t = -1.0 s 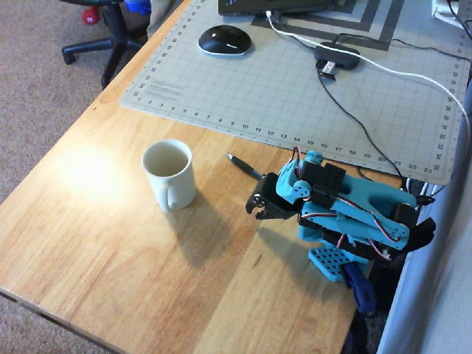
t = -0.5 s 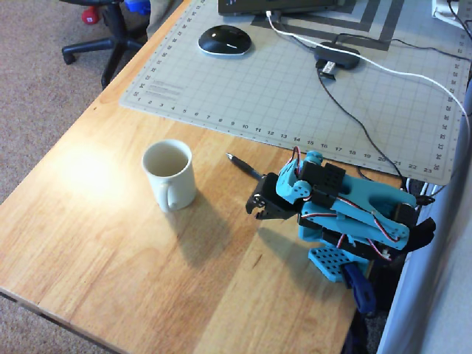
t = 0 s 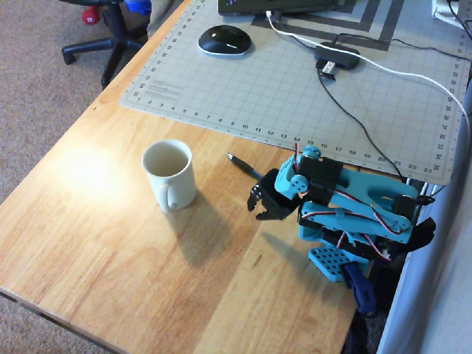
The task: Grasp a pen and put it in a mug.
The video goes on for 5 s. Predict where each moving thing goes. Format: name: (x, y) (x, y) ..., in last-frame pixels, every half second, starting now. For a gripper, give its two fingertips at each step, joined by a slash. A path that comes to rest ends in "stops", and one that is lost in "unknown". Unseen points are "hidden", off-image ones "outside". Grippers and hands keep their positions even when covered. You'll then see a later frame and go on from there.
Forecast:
black pen: (257, 176) (257, 176) (257, 176) (257, 176) (250, 179) (239, 154) (189, 116) (163, 148) (161, 146) (158, 143) (158, 153)
black robot gripper: (256, 218)/(250, 210) (244, 179)/(247, 168) (248, 181)/(257, 171) (249, 184)/(257, 173) (249, 184)/(251, 178) (237, 159)/(240, 153) (190, 125)/(195, 118) (162, 156)/(167, 147) (159, 153)/(164, 144) (156, 150)/(161, 142) (160, 156)/(166, 143)

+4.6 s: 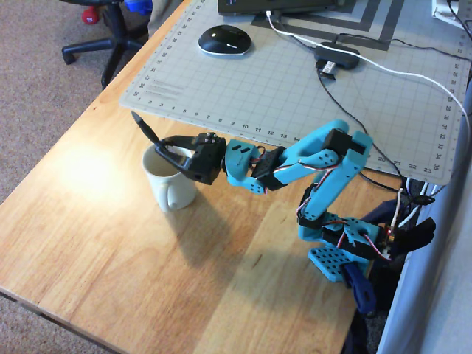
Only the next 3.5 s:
black pen: (158, 143) (159, 155) (159, 167) (160, 165) stops
black robot gripper: (156, 150)/(161, 142) (161, 158)/(167, 143) (167, 166)/(174, 145) (198, 177)/(198, 162) (229, 188)/(223, 179) (254, 200)/(247, 193) (258, 204)/(255, 200) (258, 204)/(255, 200)

